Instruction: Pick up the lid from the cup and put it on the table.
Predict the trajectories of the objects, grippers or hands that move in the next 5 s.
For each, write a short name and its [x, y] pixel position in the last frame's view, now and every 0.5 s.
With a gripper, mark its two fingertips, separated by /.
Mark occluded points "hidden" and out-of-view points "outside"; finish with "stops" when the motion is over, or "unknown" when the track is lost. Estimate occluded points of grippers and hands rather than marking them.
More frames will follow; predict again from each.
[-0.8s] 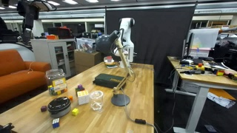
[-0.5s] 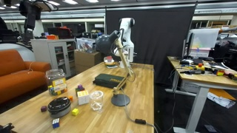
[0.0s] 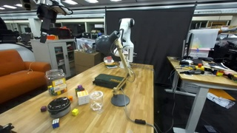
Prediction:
gripper: [44, 41]/[43, 42] [43, 40]/[42, 42] [48, 45]/[47, 46] [67, 59]/[68, 56] [76, 61]/[77, 58] [80, 64]/[80, 62] [90, 76]/[89, 72] [92, 79]/[94, 75] [92, 83]/[96, 78] [93, 83]/[97, 79] [94, 85]/[98, 81]

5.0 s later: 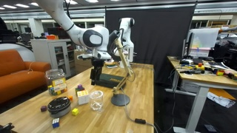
clear plastic lid: [97, 95] [97, 95] [97, 95] [96, 95] [97, 93] [98, 84] [101, 84] [100, 98] [87, 113] [85, 120] [85, 125]
gripper: [94, 85]/[98, 81] [92, 92]/[96, 87] [93, 96]/[98, 91] [96, 95]/[99, 91] [97, 93]/[99, 91] [98, 86]/[100, 84] [102, 83]/[104, 81] [101, 98]/[104, 96] [86, 113]/[90, 112] [83, 122]/[88, 120] [82, 119]/[91, 115]

